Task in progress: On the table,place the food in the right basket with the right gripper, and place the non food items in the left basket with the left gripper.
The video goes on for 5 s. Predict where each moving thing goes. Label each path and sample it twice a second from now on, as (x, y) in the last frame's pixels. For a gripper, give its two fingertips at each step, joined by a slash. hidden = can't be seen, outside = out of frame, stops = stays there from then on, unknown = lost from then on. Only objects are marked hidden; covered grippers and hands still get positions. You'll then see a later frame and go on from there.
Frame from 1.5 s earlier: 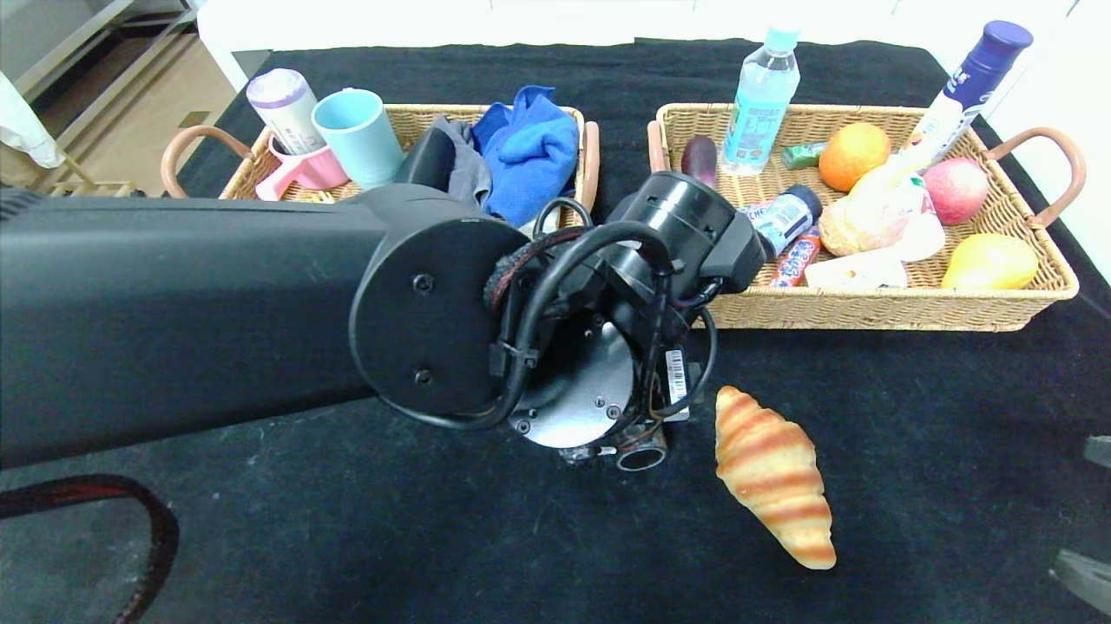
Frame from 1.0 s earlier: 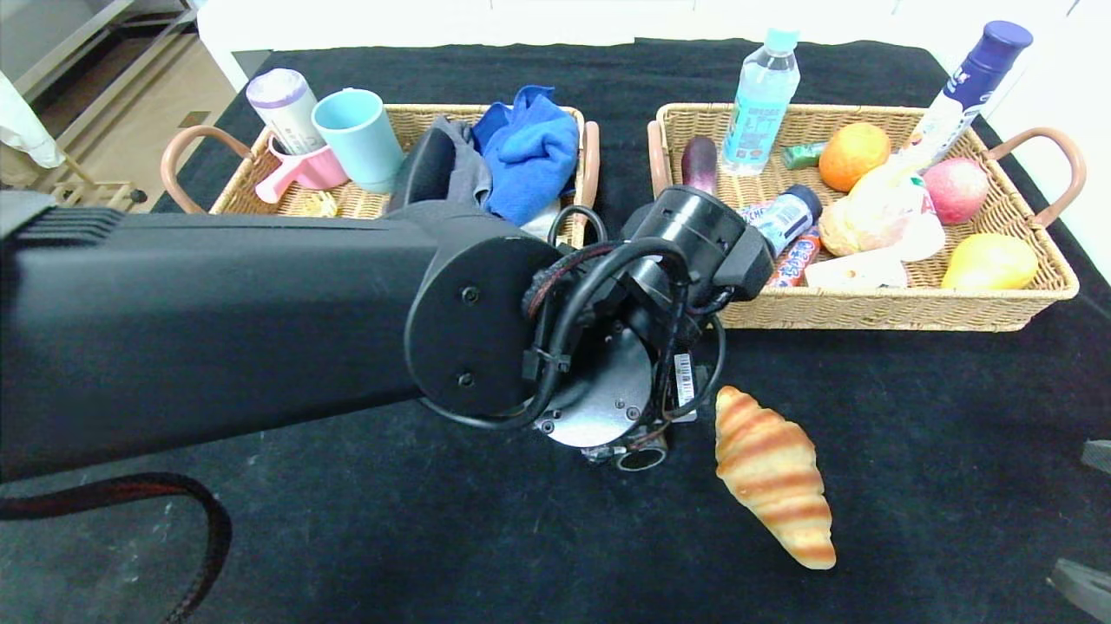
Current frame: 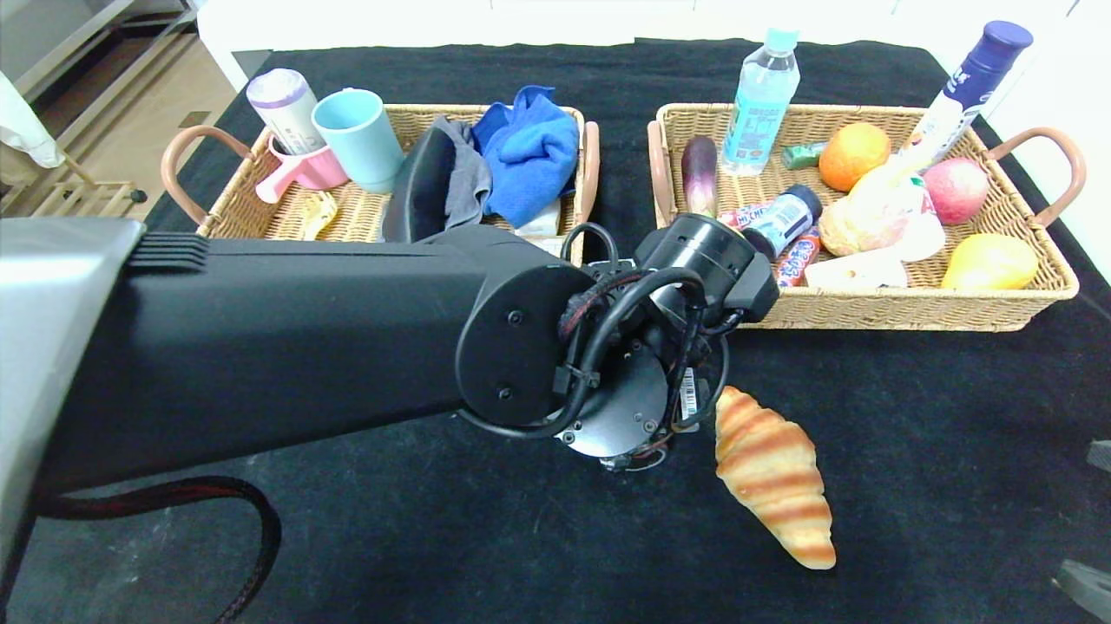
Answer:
black tube: (644, 397) hidden hidden hidden (625, 407) (615, 385) (573, 328) (511, 267) (459, 213) (433, 176) (448, 187)
robot's left gripper: (576, 404)/(678, 397) (597, 403)/(658, 399) (606, 405)/(648, 402) (607, 408)/(648, 406) (593, 409)/(634, 408) (579, 389)/(624, 390) (536, 322)/(580, 322) (473, 261)/(514, 259) (438, 199)/(476, 198) (409, 162)/(445, 160) (428, 175)/(462, 175)
robot's right gripper: (1072, 568)/(1100, 453) (1069, 572)/(1097, 456) (1066, 577)/(1094, 460) (1076, 584)/(1100, 461) (1086, 587)/(1108, 461) (1083, 594)/(1103, 465) stops

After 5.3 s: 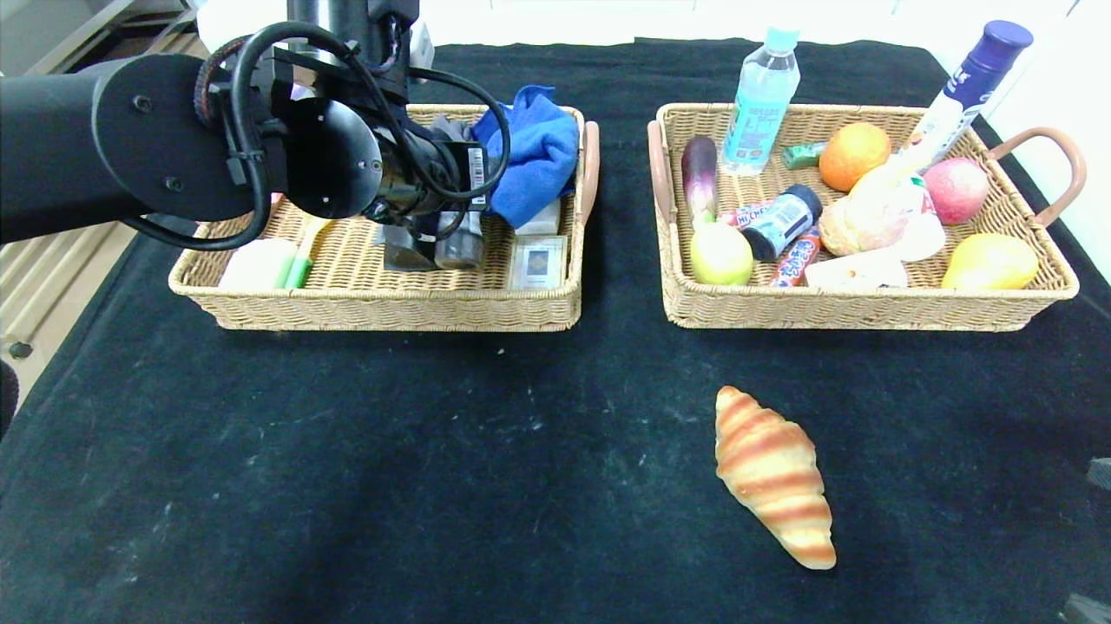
robot's left gripper: (419, 180)/(473, 180) (411, 192)/(492, 193) (453, 297)/(550, 323) (475, 420)/(559, 522) (454, 439)/(536, 553) (449, 429)/(535, 543) (438, 418)/(527, 535) (430, 417)/(519, 537) (421, 414)/(512, 534) (403, 402)/(497, 524) (400, 403)/(493, 528)
robot's right gripper: (1079, 601)/(1099, 470) (1073, 603)/(1093, 473) (1054, 601)/(1078, 477) (1030, 600)/(1057, 481) (1007, 593)/(1035, 480) (1006, 499)/(1051, 433) (829, 435)/(934, 413) (769, 454)/(878, 429) (725, 467)/(834, 439) (724, 468)/(832, 440) (716, 473)/(822, 448)

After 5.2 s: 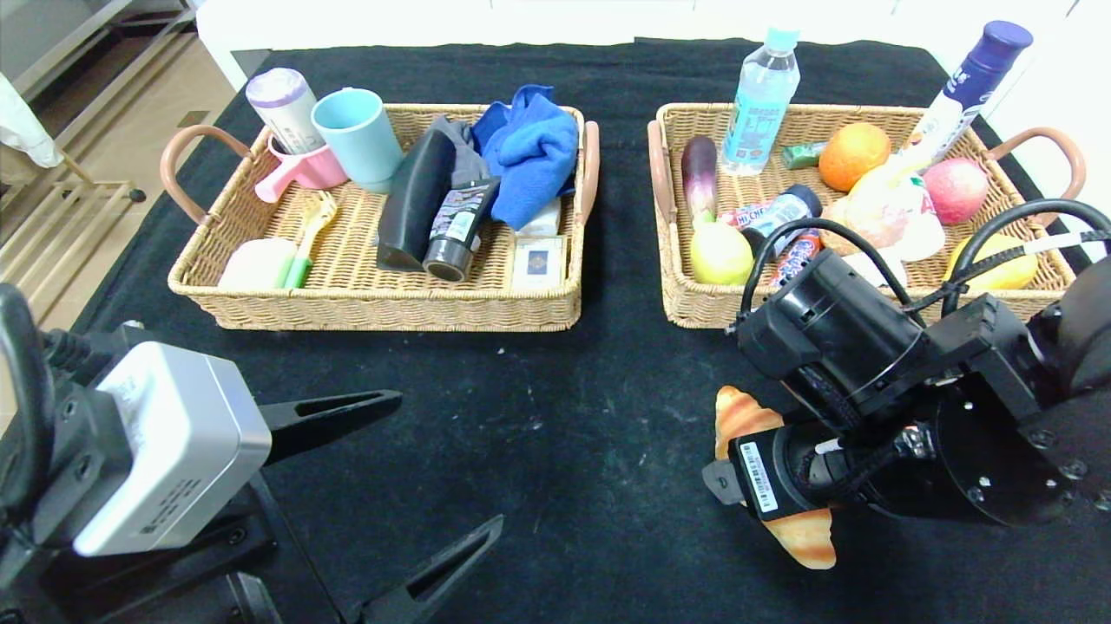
croissant: (772, 475) (774, 473) (770, 475) (768, 476) (768, 476) (786, 458) (838, 392) (852, 268) (825, 196) (803, 167) (790, 175)
robot's right gripper: (715, 475)/(820, 449) (712, 476)/(816, 452) (719, 477)/(806, 456) (738, 475)/(786, 462) (739, 476)/(787, 463) (760, 461)/(810, 449) (824, 389)/(878, 375) (841, 261)/(898, 259) (806, 184)/(859, 186) (781, 160)/(830, 163) (769, 172)/(815, 174)

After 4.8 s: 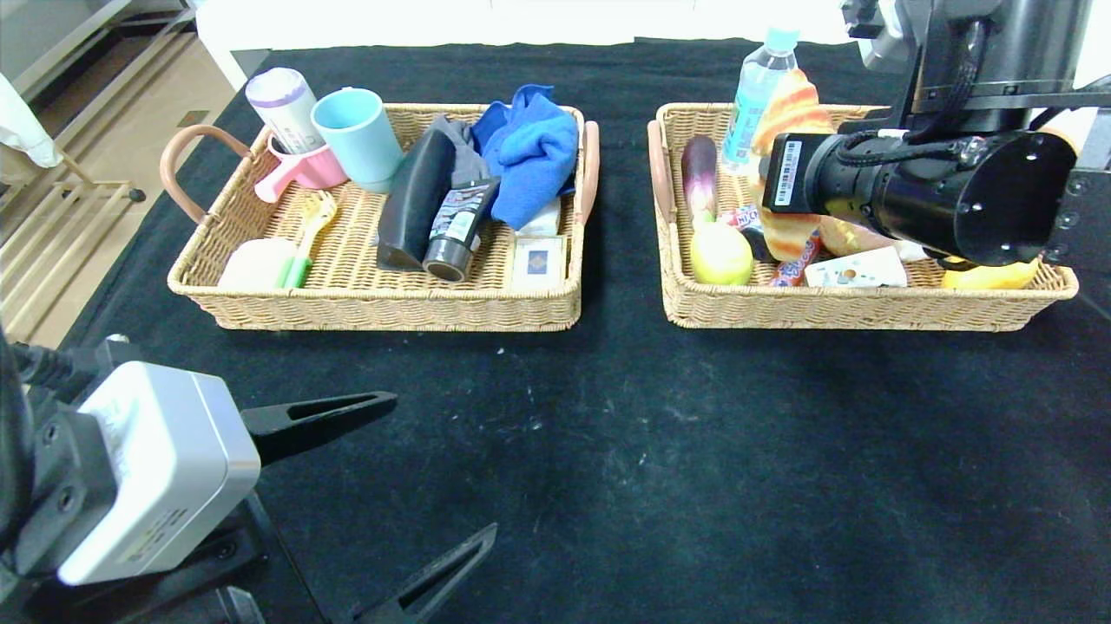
croissant: (793, 166) (786, 185) (786, 186) (786, 188) (781, 204) (777, 217) stops
robot's left gripper: (395, 405)/(487, 536) (394, 405)/(485, 537) (393, 406)/(485, 537) (394, 406)/(485, 536) (391, 403)/(484, 531) (341, 382)/(438, 470) (195, 383)/(309, 436) outside/(76, 617) outside stops
robot's right gripper: (771, 166)/(819, 168) (767, 180)/(813, 181) (748, 177)/(830, 180) (746, 177)/(840, 180) (738, 197)/(840, 193) (791, 274)/(899, 252) (1017, 399)/outside outside stops

